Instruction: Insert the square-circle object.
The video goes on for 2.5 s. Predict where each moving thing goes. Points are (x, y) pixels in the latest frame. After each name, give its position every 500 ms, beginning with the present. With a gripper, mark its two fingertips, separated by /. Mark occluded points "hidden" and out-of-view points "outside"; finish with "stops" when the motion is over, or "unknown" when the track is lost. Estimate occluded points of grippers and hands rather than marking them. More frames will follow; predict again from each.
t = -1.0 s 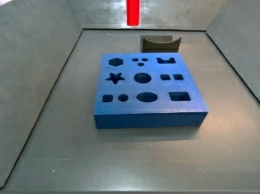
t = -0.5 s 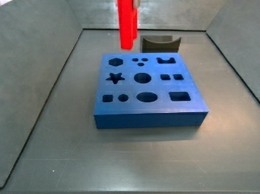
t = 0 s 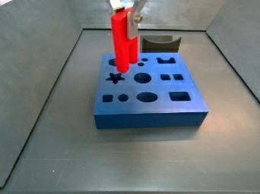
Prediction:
red square-circle peg: (125, 38) (117, 49) (117, 66) (117, 72) (116, 75) (116, 77)
gripper: (134, 35)/(118, 30) (125, 48)/(111, 40) (119, 72)/(113, 61) (115, 74)/(116, 63) (110, 77)/(112, 65) (114, 79)/(115, 68)

